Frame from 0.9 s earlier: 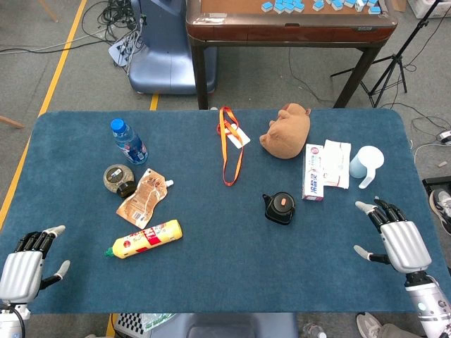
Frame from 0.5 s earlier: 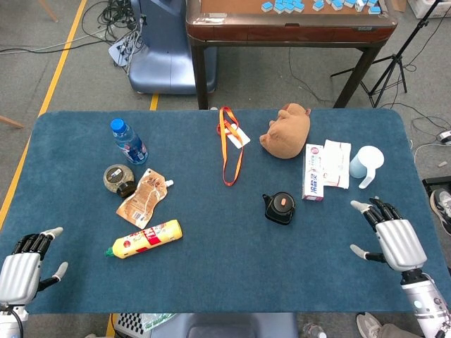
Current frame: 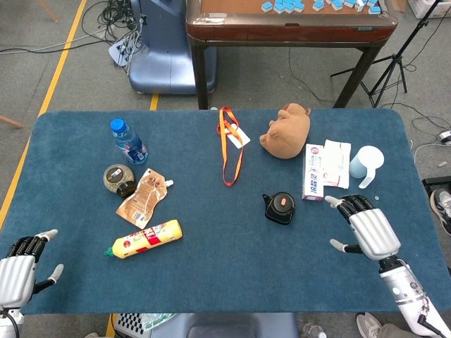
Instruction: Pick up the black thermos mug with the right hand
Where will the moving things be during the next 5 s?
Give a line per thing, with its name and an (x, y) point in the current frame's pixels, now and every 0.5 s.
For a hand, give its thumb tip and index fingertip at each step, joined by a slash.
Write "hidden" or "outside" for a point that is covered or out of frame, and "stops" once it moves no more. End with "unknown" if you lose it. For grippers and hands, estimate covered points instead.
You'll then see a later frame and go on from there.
black teapot-shaped mug: (280, 208) (280, 208) (280, 208) (281, 210) (287, 217) (288, 219) (288, 219) (288, 220) (291, 223) (294, 227) (291, 231)
right robot hand: (330, 241)/(326, 198) (305, 237)/(296, 200) (285, 237)/(275, 207) (282, 241)/(272, 212) (296, 250)/(286, 222) (297, 253)/(288, 224) (297, 254)/(291, 230) (298, 256)/(292, 233) (301, 257)/(296, 236) (304, 259)/(302, 242) (297, 257)/(302, 246)

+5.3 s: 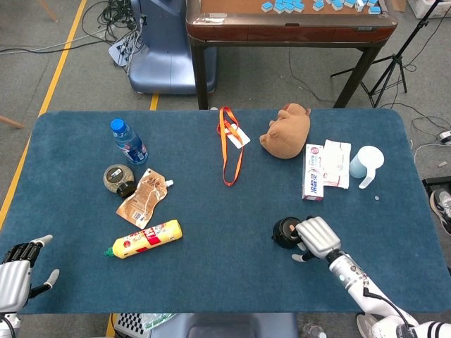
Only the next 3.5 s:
black teapot-shaped mug: (289, 233) (292, 239) (294, 223) (298, 225) (301, 222) (305, 216) stops
right robot hand: (292, 256)/(302, 248) (285, 242)/(297, 234) (284, 232)/(304, 227) (281, 221)/(302, 225) (288, 208)/(300, 221) (292, 203)/(304, 215) stops

